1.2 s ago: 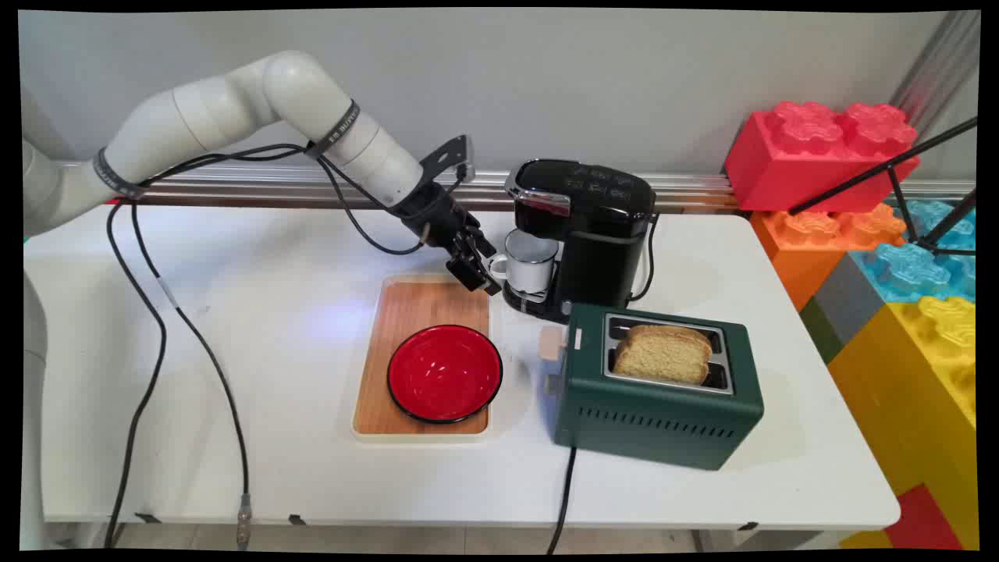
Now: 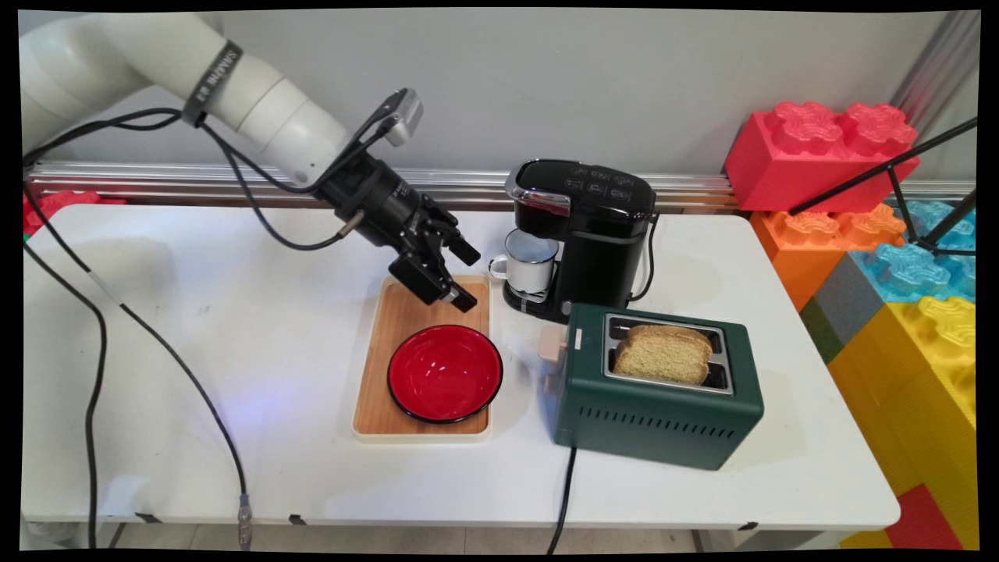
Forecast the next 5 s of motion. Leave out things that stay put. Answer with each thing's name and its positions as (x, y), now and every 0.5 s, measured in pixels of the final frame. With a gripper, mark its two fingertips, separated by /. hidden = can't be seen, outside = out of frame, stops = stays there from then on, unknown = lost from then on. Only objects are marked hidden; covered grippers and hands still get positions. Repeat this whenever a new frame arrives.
beige toaster lever: (551, 343) (551, 343) (551, 343) (551, 343) (551, 343) (551, 344) (550, 347) (550, 349) (549, 354) (548, 362) (548, 367)
slice of bread: (663, 357) (663, 357) (663, 357) (663, 357) (663, 357) (663, 358) (662, 360) (661, 362) (660, 366) (660, 373) (660, 378)
black robot gripper: (470, 304)/(475, 259) (475, 320)/(482, 269) (480, 322)/(487, 285) (490, 316)/(495, 308) (511, 319)/(516, 312) (530, 327)/(533, 320) (538, 334)/(541, 328) (546, 341)/(549, 335) (551, 348)/(554, 342) (551, 355)/(554, 349) (551, 361)/(554, 354)

